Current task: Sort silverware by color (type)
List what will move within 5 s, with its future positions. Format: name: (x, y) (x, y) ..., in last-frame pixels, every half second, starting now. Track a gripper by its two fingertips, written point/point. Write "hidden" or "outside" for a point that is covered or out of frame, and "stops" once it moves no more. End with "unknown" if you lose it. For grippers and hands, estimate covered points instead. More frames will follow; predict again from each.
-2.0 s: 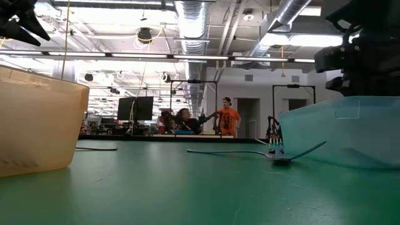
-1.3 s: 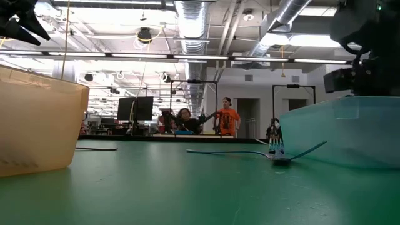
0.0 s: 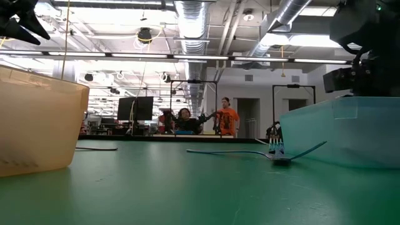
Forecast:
iridescent fork: (277, 152) (277, 152) (277, 152) (277, 152) (277, 152) (277, 152) (277, 152) (277, 152) (277, 152) (277, 152) (256, 150)
robot's right gripper: (373, 156)/(363, 153) (374, 156)/(362, 153) (366, 146)/(352, 144) (342, 120)/(330, 120) (309, 96)/(299, 97) (241, 64)/(239, 67) (253, 91)/(252, 95) (261, 110)/(261, 114) (272, 132)/(271, 136) (272, 136)/(270, 140) (276, 145)/(275, 148)

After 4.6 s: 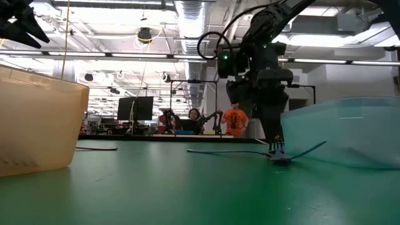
iridescent fork: (277, 152) (251, 149) (225, 146) (213, 145) (223, 145) (232, 145) (239, 146) (239, 146) (239, 146) (237, 146) (225, 131)
iridescent fork: (261, 153) (259, 153) (256, 153) (256, 153) (259, 153) (261, 153) (262, 153) (228, 134) (247, 149) (251, 152) (251, 152)
robot's right gripper: (272, 139)/(270, 143) (276, 145)/(275, 147) (268, 141)/(268, 142) (234, 119)/(234, 120) (248, 124)/(248, 124) (254, 125)/(255, 126) (243, 124)/(244, 125) (240, 147)/(234, 145) (245, 153)/(240, 151) (241, 152)/(241, 152) (229, 133)/(229, 133)

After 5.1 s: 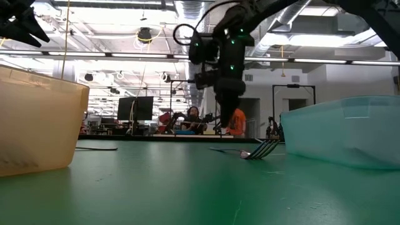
iridescent fork: (222, 128) (208, 76) (202, 35) (204, 22) hidden hidden hidden hidden hidden hidden hidden
robot's right gripper: (224, 128)/(224, 128) (198, 76)/(198, 77) (196, 36)/(196, 36) (196, 19)/(197, 19) (198, 4)/(198, 5) outside outside outside outside outside outside

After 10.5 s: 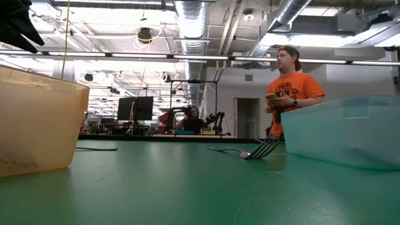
robot's left gripper: (37, 53)/(43, 47) (37, 53)/(43, 47) (37, 53)/(43, 47) (37, 53)/(43, 47) (37, 53)/(43, 47) (37, 53)/(43, 47) (37, 53)/(43, 47) (37, 53)/(43, 47) (37, 53)/(43, 47) (50, 43)/(55, 36) outside

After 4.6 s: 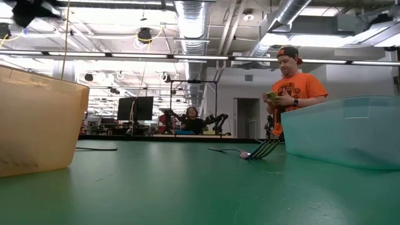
robot's left gripper: (62, 28)/(64, 19) outside outside outside (63, 4)/outside (65, 9)/outside (65, 9)/outside stops
robot's right gripper: outside outside outside outside outside outside outside outside outside outside (217, 23)/(219, 40)

